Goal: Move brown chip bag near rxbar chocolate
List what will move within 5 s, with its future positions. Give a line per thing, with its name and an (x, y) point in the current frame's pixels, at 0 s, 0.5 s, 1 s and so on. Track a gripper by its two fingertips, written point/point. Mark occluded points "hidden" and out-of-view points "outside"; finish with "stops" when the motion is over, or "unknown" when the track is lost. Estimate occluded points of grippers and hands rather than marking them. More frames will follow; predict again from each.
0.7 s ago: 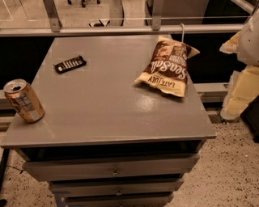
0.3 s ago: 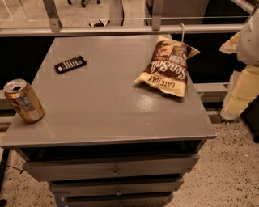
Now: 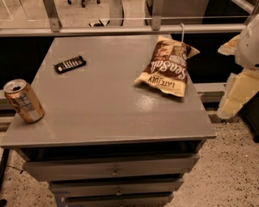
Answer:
brown chip bag: (167, 66) (167, 66) (167, 66) (167, 66) (167, 65) (167, 65) (165, 62) (162, 59) (160, 57) (154, 55) (138, 48)
robot gripper with yellow fingers: (223, 115)/(219, 51) (207, 103)/(213, 49) (192, 92)/(207, 48) (180, 84)/(200, 47) (173, 80)/(191, 51) (166, 77)/(181, 55) (163, 72)/(175, 56) (162, 67)/(170, 56) (161, 64)/(168, 56) (155, 62)/(162, 54) (139, 54)/(146, 46)

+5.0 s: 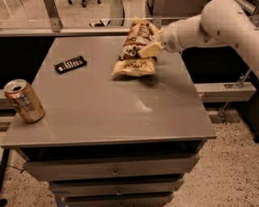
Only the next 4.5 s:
brown chip bag: (138, 48) (124, 45) (114, 46) (105, 50) (101, 51) (99, 51) stops
robot gripper with yellow fingers: (139, 54)/(146, 46) (125, 49)/(132, 42) (115, 50)/(121, 42) (106, 52)/(112, 44) (102, 54)/(108, 46) (101, 54)/(107, 45) (98, 57)/(106, 42) (97, 60)/(108, 37) (102, 61)/(115, 32) (112, 55)/(127, 26)

